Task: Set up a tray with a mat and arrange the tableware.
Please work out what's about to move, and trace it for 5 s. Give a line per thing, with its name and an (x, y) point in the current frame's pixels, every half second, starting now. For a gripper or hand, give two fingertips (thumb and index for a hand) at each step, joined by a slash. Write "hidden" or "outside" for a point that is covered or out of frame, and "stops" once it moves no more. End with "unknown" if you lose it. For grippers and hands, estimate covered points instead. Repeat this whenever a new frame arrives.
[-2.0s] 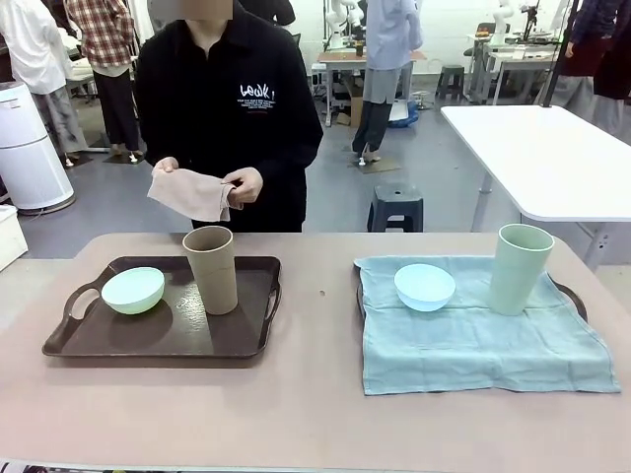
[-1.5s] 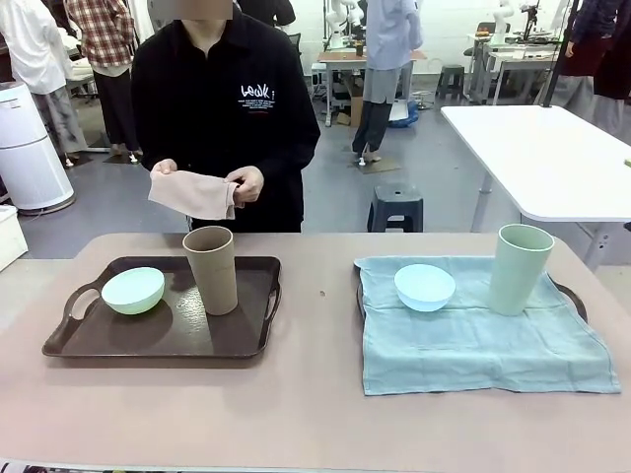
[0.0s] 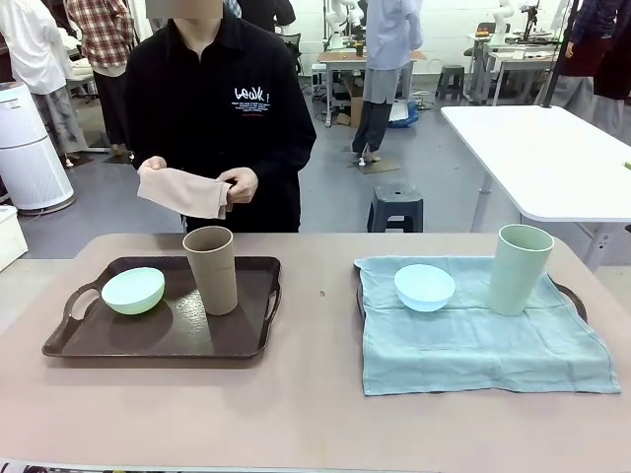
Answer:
pinkish beige cloth mat: (183, 192) (187, 183) (198, 180) (206, 183) (210, 186) (210, 190) (222, 185) (217, 164) (199, 166) (194, 158) (211, 163)
hand on the left: (156, 169)/(147, 171) (173, 142)/(172, 151) (191, 140)/(191, 146) (194, 137)/(192, 143) (194, 131)/(194, 138) (186, 131)/(197, 145) (155, 131)/(173, 150) (120, 122)/(138, 146) (115, 90)/(122, 112) (175, 80)/(177, 93) (185, 97)/(188, 107)
hand on the right: (219, 177)/(228, 193) (216, 182)/(218, 193) (208, 157)/(206, 165) (202, 142)/(204, 150) (199, 141)/(202, 149) (203, 142)/(204, 148) (239, 140)/(241, 145) (286, 122)/(285, 128) (276, 154)/(278, 163) (228, 169)/(226, 178) (220, 144)/(219, 151)
robot's left gripper: outside outside outside outside outside (71, 175)/(23, 187) (92, 193)/(45, 204) (93, 194)/(46, 205) (105, 206)/(61, 219) (107, 213)/(64, 223) (109, 224)/(68, 230)
robot's right gripper: outside/(629, 170) outside/(629, 170) (605, 226)/(594, 177) (434, 178)/(411, 160) (446, 176)/(423, 157) (367, 210)/(358, 220) (331, 224)/(330, 243) (309, 227)/(320, 251) (269, 226)/(285, 258) (265, 231)/(275, 259) (252, 237)/(250, 259)

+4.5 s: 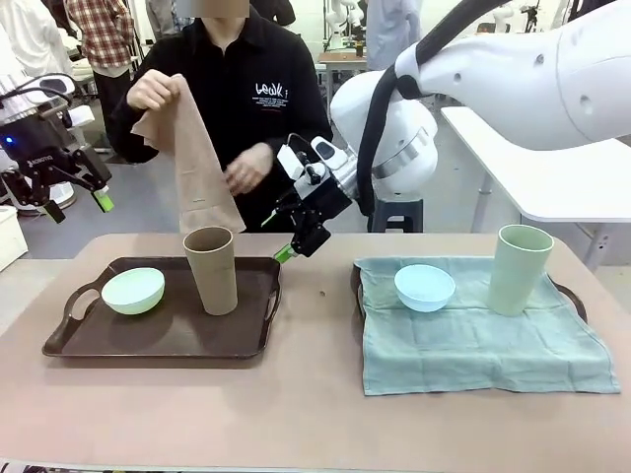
pinkish beige cloth mat: (194, 158) (211, 163) (227, 168) (221, 177) (214, 176) (213, 179) (215, 180) (217, 182) (223, 192) (225, 209) (221, 214)
hand on the left: (175, 80)/(177, 93) (185, 97)/(188, 107) (195, 114)/(198, 121) (196, 111)/(199, 119) (207, 118)/(205, 125) (210, 129)/(203, 133) (178, 126)/(175, 134) (146, 123)/(146, 135) (148, 133)/(151, 148) (155, 148)/(155, 160) (149, 151)/(153, 168)
hand on the right: (228, 169)/(226, 178) (220, 144)/(219, 151) (213, 119)/(211, 123) (210, 122)/(210, 126) (212, 129)/(207, 137) (218, 136)/(213, 145) (242, 131)/(237, 141) (265, 126)/(261, 138) (284, 134)/(282, 148) (290, 156)/(288, 169) (288, 157)/(285, 170)
robot's left gripper: (107, 213)/(64, 223) (109, 224)/(68, 230) (110, 224)/(70, 231) (106, 224)/(66, 232) (105, 234)/(65, 240) (119, 253)/(80, 258) (125, 277)/(88, 279) (125, 283)/(87, 285) (126, 287)/(88, 288) (116, 293)/(107, 293) (113, 295)/(112, 295)
robot's right gripper: (265, 231)/(275, 259) (252, 237)/(250, 259) (251, 239)/(249, 260) (253, 242)/(246, 263) (238, 258)/(227, 283) (232, 266)/(222, 291) (229, 260)/(220, 285) (222, 264)/(213, 287) (220, 261)/(211, 285) (209, 271)/(207, 279) (209, 270)/(207, 282)

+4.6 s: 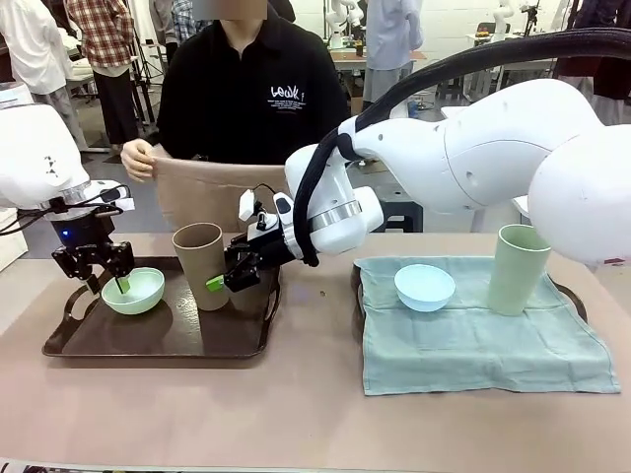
light green bowl: (133, 291) (135, 292) (136, 292) (137, 291) (132, 273) (131, 276) (133, 276) (133, 277) (132, 272) (125, 243) (115, 205)
tall brown cup: (202, 266) (202, 267) (201, 267) (199, 268) (195, 262) (207, 267) (207, 267) (205, 266) (202, 259) (192, 230) (180, 195)
pinkish beige cloth mat: (225, 213) (221, 214) (213, 198) (204, 171) (204, 187) (204, 205) (207, 212) (210, 220) (211, 226) (211, 222) (201, 222)
hand on the left: (156, 151)/(155, 163) (147, 151)/(152, 169) (130, 129)/(141, 148) (108, 92)/(124, 110) (109, 108)/(124, 125) (107, 125)/(126, 143) (112, 132)/(131, 149) (124, 145)/(140, 161) (130, 152)/(145, 169) (127, 151)/(141, 167) (103, 167)/(114, 183)
hand on the right: (291, 161)/(289, 173) (287, 156)/(284, 169) (283, 135)/(279, 148) (278, 105)/(274, 118) (275, 118)/(273, 132) (273, 134)/(271, 149) (274, 141)/(272, 156) (277, 153)/(275, 168) (277, 161)/(275, 175) (269, 163)/(267, 177) (260, 180)/(257, 196)
robot's left gripper: (117, 293)/(106, 293) (114, 295)/(112, 295) (115, 293)/(114, 293) (115, 292)/(113, 292) (109, 275)/(108, 275) (108, 277)/(107, 277) (109, 278)/(108, 278) (109, 279)/(108, 279) (109, 278)/(108, 279) (102, 249)/(101, 249) (81, 188)/(79, 188)
robot's right gripper: (207, 274)/(207, 277) (210, 269)/(208, 283) (211, 268)/(208, 284) (212, 265)/(209, 288) (209, 258)/(205, 283) (213, 259)/(209, 286) (213, 263)/(210, 290) (198, 264)/(196, 282) (198, 260)/(196, 285) (186, 225)/(184, 252) (174, 180)/(172, 212)

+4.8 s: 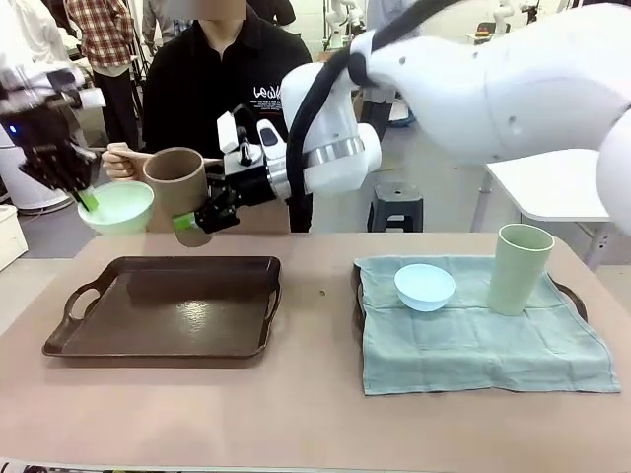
light green bowl: (116, 207) (114, 203) (112, 199) (111, 198) (111, 198) (111, 198) (111, 198) (111, 198) (111, 198) (111, 209) (110, 235)
tall brown cup: (180, 196) (180, 194) (179, 192) (178, 191) (178, 191) (178, 191) (178, 191) (178, 191) (178, 191) (185, 199) (200, 219)
pinkish beige cloth mat: (209, 212) (188, 238) (167, 264) (161, 294) (159, 325) (159, 325) (160, 322) stops
hand on the left: (118, 146)/(133, 161) (80, 199)/(84, 216) (42, 252)/(35, 272) (46, 292)/(15, 314) (60, 328)/(1, 354) (85, 268)/(76, 274) (126, 247)/(99, 256) (166, 230)/(151, 237) (220, 216)/(226, 223) (227, 212)/(233, 220) (244, 203)/(249, 214)
hand on the right: (259, 162)/(257, 176) (260, 209)/(256, 225) (261, 256)/(256, 274) (248, 294)/(248, 314) (231, 330)/(240, 353) (282, 265)/(291, 278) (278, 246)/(289, 255) (259, 229)/(264, 239) (227, 208)/(219, 227) (233, 205)/(226, 224) (249, 198)/(243, 216)
robot's left gripper: (90, 206)/(88, 206) (84, 196)/(83, 196) (86, 198)/(84, 198) (86, 198)/(84, 198) (86, 198)/(84, 198) (86, 198)/(84, 198) (86, 198)/(84, 198) (86, 198)/(84, 198) (86, 198)/(84, 198) (86, 198)/(84, 198) (81, 230)/(80, 230)
robot's right gripper: (175, 191)/(173, 221) (176, 187)/(174, 219) (175, 187)/(173, 218) (175, 187)/(173, 218) (175, 187)/(173, 218) (175, 187)/(173, 218) (175, 187)/(173, 218) (175, 187)/(173, 218) (175, 187)/(173, 218) (175, 187)/(173, 218) (198, 216)/(195, 243)

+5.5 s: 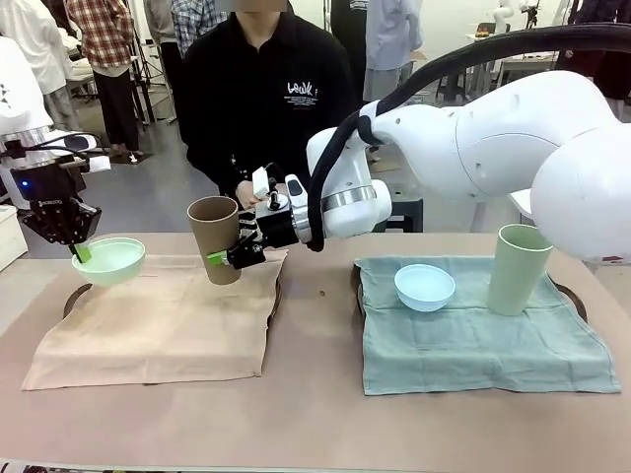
light green bowl: (108, 261) (122, 271) (140, 280) (149, 286) stops
tall brown cup: (216, 239) (216, 251) (215, 257) (215, 259) (216, 261) stops
hand on the left: (261, 194)/(266, 207) (266, 184)/(273, 201) (267, 182)/(274, 199) (267, 182)/(274, 200) (268, 183)/(274, 200) (270, 183)/(274, 201) (273, 184)/(277, 202) (275, 185)/(278, 201) (268, 192)/(270, 207) (253, 204)/(256, 218) (247, 209)/(251, 223)
hand on the right: (265, 190)/(260, 208) (268, 182)/(267, 202) (268, 182)/(269, 202) (268, 182)/(269, 203) (269, 182)/(269, 203) (271, 182)/(269, 204) (272, 184)/(270, 205) (272, 185)/(270, 207) (264, 192)/(263, 214) (248, 204)/(249, 226) (243, 211)/(245, 230)
robot's left gripper: (84, 262)/(83, 262) (99, 275)/(97, 275) (118, 281)/(116, 281) (130, 288)/(121, 289) (137, 289)/(114, 292) (128, 282)/(89, 286) (112, 262)/(68, 268) (108, 217)/(64, 217) (132, 218)/(85, 213) (127, 216)/(81, 212) (127, 216)/(81, 212)
robot's right gripper: (212, 237)/(208, 260) (214, 254)/(211, 277) (209, 253)/(206, 276) (211, 253)/(208, 277) (211, 252)/(208, 279) (226, 246)/(221, 269) (251, 237)/(244, 259) (288, 221)/(269, 236) (410, 226)/(375, 241) (438, 180)/(384, 200) (437, 192)/(389, 211)

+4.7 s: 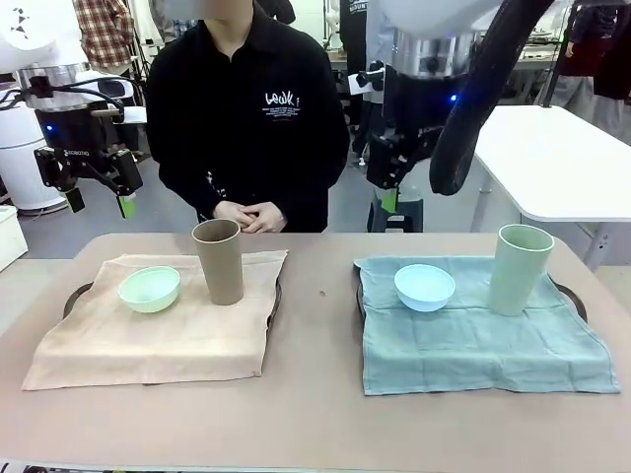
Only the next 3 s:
robot's left gripper: (127, 216)/(81, 212) (127, 216)/(81, 212) (137, 196)/(92, 206) (77, 137)/(41, 176) (30, 95)/(18, 160) outside outside
robot's right gripper: (439, 190)/(391, 208) (435, 192)/(388, 211) (444, 188)/(394, 190) (526, 198)/(475, 175) (620, 139)/(625, 67) outside outside

